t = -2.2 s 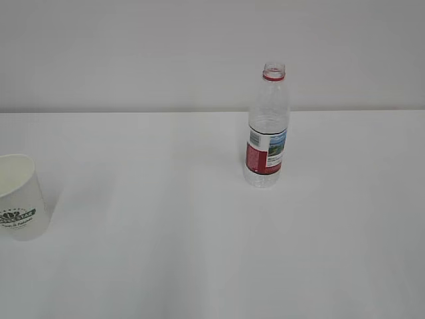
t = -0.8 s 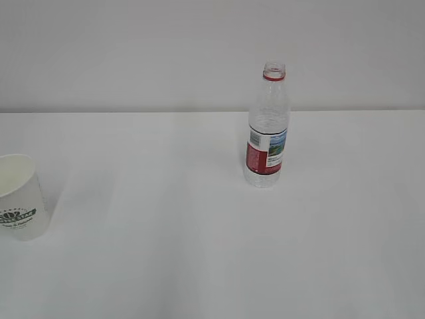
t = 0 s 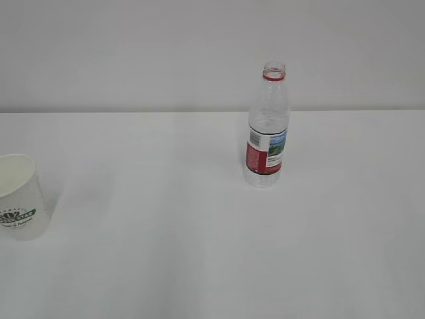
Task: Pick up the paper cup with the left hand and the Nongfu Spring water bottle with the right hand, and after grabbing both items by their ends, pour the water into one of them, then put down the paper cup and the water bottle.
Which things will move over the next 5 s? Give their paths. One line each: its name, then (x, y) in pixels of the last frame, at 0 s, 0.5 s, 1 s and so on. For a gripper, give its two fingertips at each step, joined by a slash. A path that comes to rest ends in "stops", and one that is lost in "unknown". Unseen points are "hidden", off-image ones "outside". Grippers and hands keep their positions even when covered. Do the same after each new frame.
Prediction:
robot's left gripper: outside outside outside outside outside outside outside outside outside/(5, 216) outside outside/(12, 239)
robot's right gripper: outside outside outside outside outside outside outside (411, 58)/outside (371, 134)/(413, 126) (381, 201)/(422, 195) (375, 221)/(414, 216)

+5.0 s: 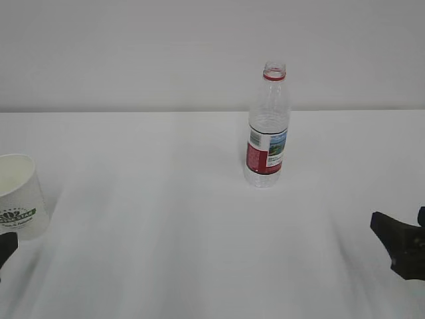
robot's left gripper: outside/(11, 239) outside/(15, 231) outside/(11, 205) outside/(21, 206) (3, 208)/(37, 218) (21, 239)/(52, 248) outside/(32, 223) outside/(26, 221) outside/(25, 220) stops
robot's right gripper: (377, 222)/(417, 217) (352, 238)/(388, 230) (344, 234)/(371, 224) (337, 215)/(364, 203) (323, 218)/(349, 197) (313, 195)/(342, 176) (314, 191)/(346, 177) (304, 176)/(339, 158) (287, 175)/(318, 155) (276, 171)/(305, 152) (267, 165)/(295, 148)

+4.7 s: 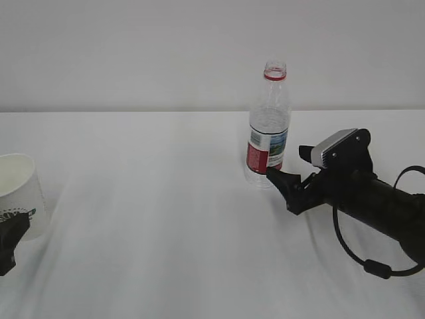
clear water bottle with red label: (268, 128) (267, 127) (265, 125) (265, 127) (265, 130) (266, 133) (273, 129) (293, 126) (303, 133) stops
robot's left gripper: outside/(24, 220) outside/(23, 219) outside/(23, 219) outside/(23, 219) outside/(22, 220) outside/(22, 220) outside/(22, 220) outside/(23, 220) outside/(26, 221) outside/(16, 226) outside/(8, 235)
robot's right gripper: (271, 172)/(299, 154) (262, 164)/(289, 148) (244, 160)/(270, 143) (240, 156)/(259, 141) (240, 158)/(256, 146) (243, 166)/(259, 153) (250, 158)/(267, 144) (264, 157)/(283, 143) (274, 170)/(295, 156) stops

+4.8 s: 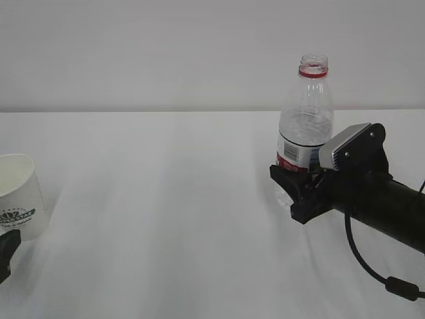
white paper cup with green logo: (18, 197) (18, 196) (18, 196) (18, 196) (18, 196) (18, 196) (17, 195) (16, 190) (15, 185) (21, 184) (35, 192)
robot's left gripper: outside/(15, 236) outside outside/(19, 237) outside/(15, 236) outside/(24, 241) outside/(23, 233) outside/(25, 224) outside/(29, 216) (2, 203)/(35, 208) (11, 199)/(39, 205) (30, 205)/(52, 214)

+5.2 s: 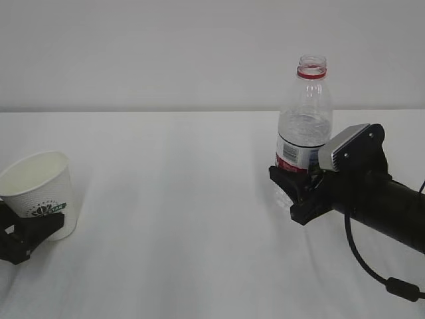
clear water bottle with red label: (304, 135) (304, 135) (304, 139) (307, 155) (309, 165) (309, 165) (309, 166) (307, 166) (301, 120) (286, 104) (270, 101)
white paper cup with green logo: (41, 195) (53, 187) (87, 196) (133, 223) (170, 256) (185, 258) (197, 247) (209, 236) (210, 231) (215, 239) (216, 239)
robot's left gripper: (37, 208)/(57, 219) (43, 198)/(61, 211) (93, 204)/(107, 224) (139, 230)/(149, 259) (172, 261)/(178, 299) (186, 260)/(195, 300) (203, 220)/(213, 256) (204, 238)/(211, 276) (208, 234)/(216, 271) (214, 243)/(220, 283) (215, 243)/(221, 284)
robot's right gripper: (275, 171)/(295, 156) (275, 171)/(295, 156) (275, 171)/(295, 156) (280, 193)/(300, 177) (282, 200)/(302, 184) (282, 200)/(302, 184) (282, 199)/(302, 184) (281, 200)/(301, 184) (271, 155)/(291, 135) (257, 146)/(274, 121) (249, 138)/(262, 108)

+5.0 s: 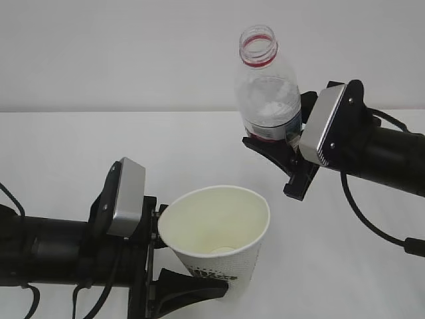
clear water bottle with red label: (270, 101) (271, 102) (272, 103) (271, 100) (269, 98) (269, 102) (268, 104) (267, 96) (266, 88) stops
white paper cup with green logo: (216, 239) (215, 234) (213, 228) (213, 227) (213, 227) (212, 219) (211, 219) (211, 221) (210, 215) (209, 210) (209, 211)
robot's left gripper: (215, 243)/(221, 284) (213, 230)/(222, 268) (209, 233)/(219, 269) (209, 232)/(219, 269) (210, 232)/(219, 269) (207, 223)/(218, 257) (208, 225)/(218, 260) (206, 227)/(217, 261) (205, 219)/(217, 251) stops
robot's right gripper: (249, 138)/(263, 108) (251, 137)/(262, 104) (261, 125)/(273, 93) (266, 112)/(276, 80) (264, 109)/(272, 76) (265, 109)/(271, 76) (265, 105)/(270, 72) (265, 101)/(269, 68) (263, 85)/(269, 51) (264, 85)/(268, 51) (265, 81)/(270, 48)

